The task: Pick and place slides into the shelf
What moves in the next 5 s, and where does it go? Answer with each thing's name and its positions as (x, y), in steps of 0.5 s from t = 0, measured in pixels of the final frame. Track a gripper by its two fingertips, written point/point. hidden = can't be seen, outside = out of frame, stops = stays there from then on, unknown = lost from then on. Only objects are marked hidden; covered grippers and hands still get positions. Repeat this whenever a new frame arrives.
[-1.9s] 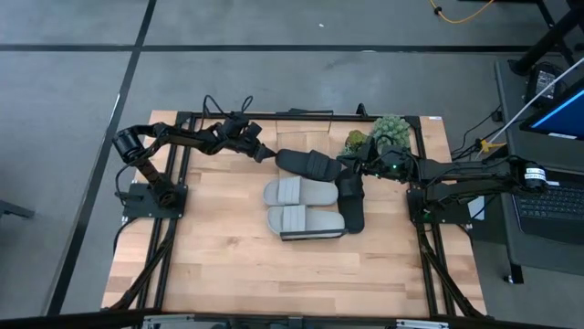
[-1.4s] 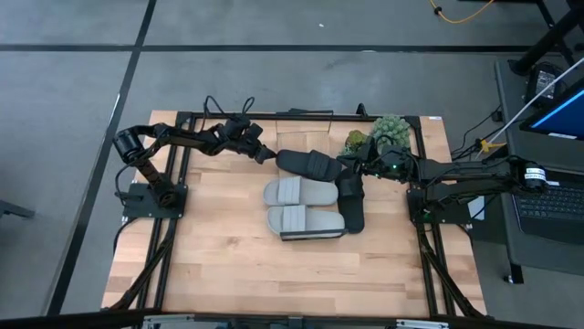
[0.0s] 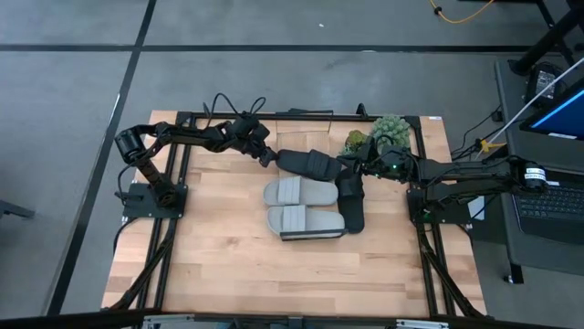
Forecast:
robot's left gripper: (277, 155)/(279, 158) (278, 156)/(278, 156) (278, 156)/(278, 156) (280, 162)/(280, 162) (277, 156)/(277, 156) (274, 164)/(274, 164) (276, 168)/(276, 168) (275, 167)/(276, 168) (274, 169)/(277, 173) (272, 168)/(275, 171) (272, 143)/(274, 146)

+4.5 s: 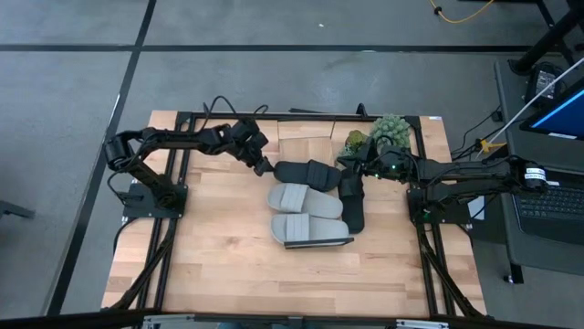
robot's left gripper: (272, 168)/(275, 171) (273, 140)/(274, 144) (271, 126)/(272, 132) (275, 128)/(274, 134) (271, 140)/(269, 148) (268, 146)/(267, 154) stops
robot's right gripper: (337, 160)/(338, 159) (337, 160)/(338, 159) (338, 160)/(338, 159) (352, 176)/(352, 175) (370, 202)/(370, 202) (367, 202)/(368, 200) (363, 201)/(367, 194) (366, 198)/(370, 190) (362, 200)/(366, 193) (360, 198)/(364, 191) (360, 195)/(364, 188)

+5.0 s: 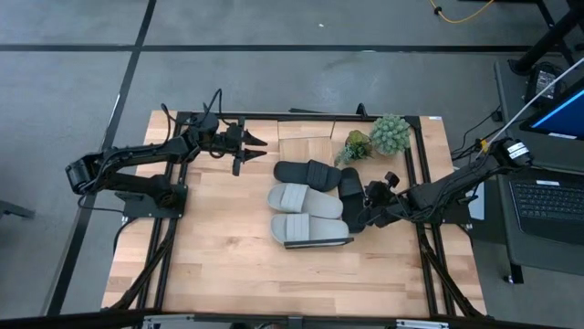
black slide sandal: (351, 200) (352, 201) (355, 202) (363, 189) (360, 170) (352, 151) (338, 133) (328, 122) (322, 116) (316, 110) (312, 108)
robot's left gripper: (267, 145)/(267, 153) (267, 145)/(267, 153) (267, 145)/(267, 153) (267, 145)/(267, 153) (267, 145)/(267, 153) (267, 144)/(267, 152) (271, 148)/(270, 157) (276, 143)/(276, 150) (291, 147)/(291, 152) (309, 150)/(309, 155) (310, 147)/(310, 152)
robot's right gripper: (360, 195)/(364, 188) (362, 194)/(363, 192) (364, 194)/(364, 193) (373, 181)/(373, 181) (373, 159)/(374, 159) (367, 143)/(368, 143) (353, 125)/(354, 125) (343, 114)/(343, 114) (330, 105)/(330, 105) (328, 102)/(328, 102) (327, 100)/(327, 99)

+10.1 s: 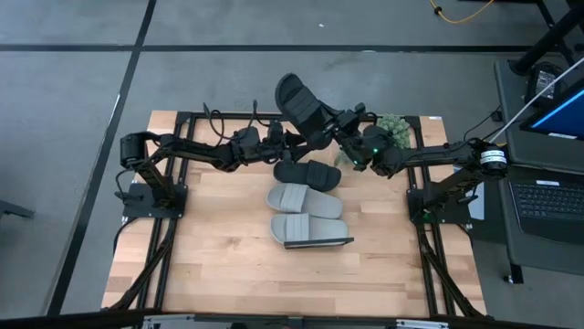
black slide sandal: (304, 111) (302, 111) (302, 112) (302, 115) (301, 117) (294, 119) (287, 133) (281, 146) (277, 166) (272, 178) (271, 182)
robot's left gripper: (311, 137)/(314, 146) (311, 135)/(314, 144) (312, 140)/(314, 144) (312, 146)/(313, 149) (307, 139)/(307, 142) (294, 146)/(294, 148) (278, 144)/(278, 146) (266, 160)/(265, 163) (255, 177)/(254, 180) (251, 184)/(250, 187) (250, 188)/(248, 191)
robot's right gripper: (318, 101)/(318, 101) (317, 102)/(317, 102) (316, 102)/(316, 102) (314, 109)/(316, 108) (314, 117)/(318, 113) (316, 129)/(323, 122) (330, 138)/(330, 138) (319, 151)/(319, 151) (319, 154)/(320, 151) (307, 176)/(308, 164) (301, 179)/(302, 168)

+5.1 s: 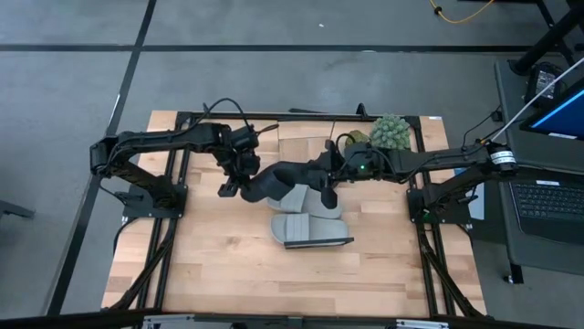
black slide sandal: (271, 182) (272, 182) (275, 180) (278, 177) (282, 175) (293, 152) (301, 138) (304, 136) (307, 134) (306, 138) (306, 141)
robot's left gripper: (250, 188)/(248, 191) (250, 188)/(249, 191) (251, 190)/(250, 192) (253, 187)/(251, 190) (259, 174)/(256, 184) (268, 151)/(265, 163) (274, 146)/(269, 157) (282, 125)/(281, 136) (280, 120)/(279, 131) (276, 115)/(276, 127) (277, 115)/(277, 127)
robot's right gripper: (300, 180)/(301, 169) (299, 181)/(300, 170) (296, 177)/(297, 166) (298, 173)/(298, 170) (302, 166)/(302, 164) (318, 148)/(319, 146) (327, 129)/(328, 127) (332, 129)/(334, 127) (332, 129)/(334, 128) (330, 134)/(331, 134) (331, 139)/(333, 139)

